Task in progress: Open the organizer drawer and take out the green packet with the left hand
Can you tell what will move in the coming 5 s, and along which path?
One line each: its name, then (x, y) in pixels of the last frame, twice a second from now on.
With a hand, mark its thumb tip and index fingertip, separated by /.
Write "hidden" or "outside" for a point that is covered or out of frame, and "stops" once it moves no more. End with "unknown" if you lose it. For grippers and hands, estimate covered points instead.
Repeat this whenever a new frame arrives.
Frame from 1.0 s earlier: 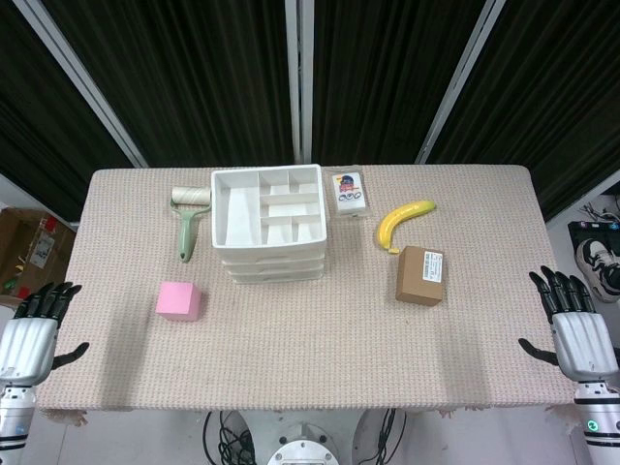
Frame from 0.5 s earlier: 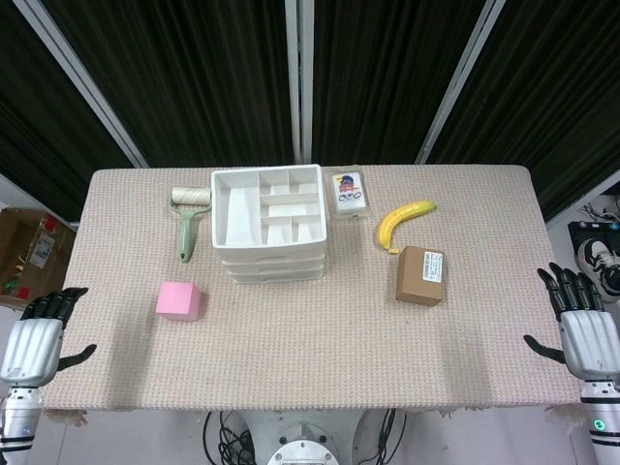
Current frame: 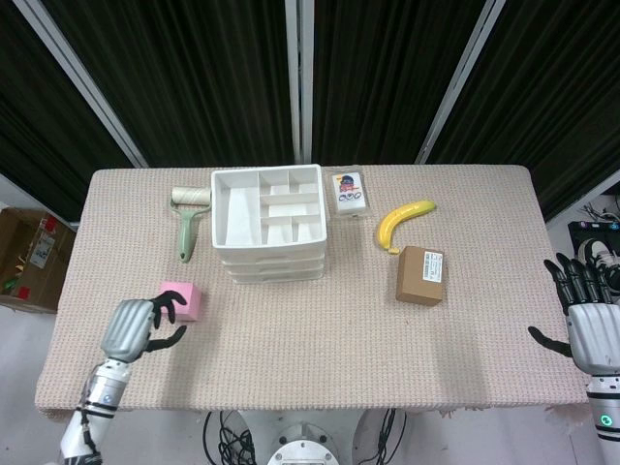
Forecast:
green packet: hidden hidden hidden hidden hidden (278, 255) (279, 256) (280, 256) (280, 256) (282, 270) (286, 286)
clear plastic drawer: (271, 230) (271, 230) (271, 230) (271, 230) (272, 230) (272, 239) (273, 246) (273, 246) (273, 246) (275, 259) (279, 275)
left robot hand: (185, 327)/(185, 302) (265, 307)/(268, 278) (282, 292)/(279, 260) (288, 288)/(284, 258) (288, 285)/(288, 259) (287, 291)/(288, 267) (289, 308)/(282, 274) (277, 310)/(274, 270) (268, 305)/(271, 261) (266, 323)/(272, 285) (268, 343)/(275, 306)
right robot hand: (530, 328)/(545, 262) (531, 331)/(548, 264) (532, 335)/(549, 268) (533, 339)/(552, 272) (535, 342)/(554, 275) (533, 342)/(551, 276) (530, 338)/(546, 271) (538, 331)/(556, 263) (540, 333)/(560, 265) stops

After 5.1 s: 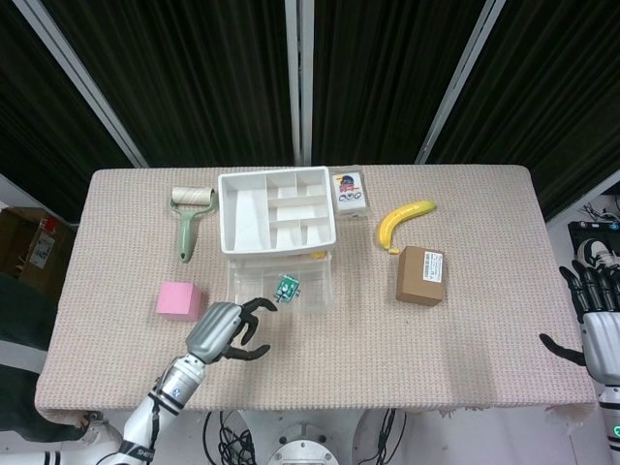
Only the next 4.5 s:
green packet: (287, 289) (288, 290) (288, 290) (288, 290) (287, 290) (284, 293) (295, 293) (329, 352) (337, 355) (338, 355)
left robot hand: (268, 347)/(276, 309) (254, 340)/(270, 292) (250, 307)/(273, 276) (270, 295)/(297, 272) (286, 297)/(306, 280) (284, 297)/(303, 282) (296, 298)/(314, 287) (331, 357)/(345, 359) (336, 361)/(353, 359) (253, 303)/(269, 272)
right robot hand: (541, 335)/(561, 268) (542, 335)/(565, 267) (545, 339)/(567, 271) (549, 342)/(572, 275) (550, 344)/(574, 277) (552, 345)/(577, 278) (552, 345)/(578, 279) (549, 348)/(574, 281) stops

